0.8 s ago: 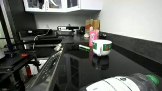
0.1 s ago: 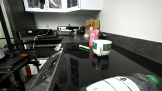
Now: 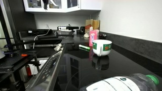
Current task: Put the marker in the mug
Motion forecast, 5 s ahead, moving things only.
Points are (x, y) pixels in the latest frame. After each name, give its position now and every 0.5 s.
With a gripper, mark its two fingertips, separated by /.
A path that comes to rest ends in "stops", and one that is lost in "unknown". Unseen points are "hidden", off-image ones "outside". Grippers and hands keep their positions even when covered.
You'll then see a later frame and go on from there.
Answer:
green and white marker: (85, 47) (85, 47) (85, 47) (85, 47) (85, 47) (85, 47) (85, 47) (86, 44) (89, 37) (91, 33) (95, 29)
gripper: (40, 6)/(46, 9) (58, 17)/(65, 16) (69, 28)/(77, 26) (75, 38)/(81, 37) (77, 43)/(83, 42) (80, 45)/(86, 44) (84, 48)/(86, 48) (86, 47)/(87, 46) (89, 38)/(91, 38) (91, 34)/(93, 34) (94, 28)/(96, 29)

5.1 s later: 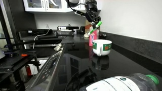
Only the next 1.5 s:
green and white marker: (95, 28) (100, 29) (103, 30) (106, 33)
gripper: (95, 28)/(97, 29) (99, 28)/(101, 28) (104, 30)/(107, 31) (104, 33)/(107, 34)

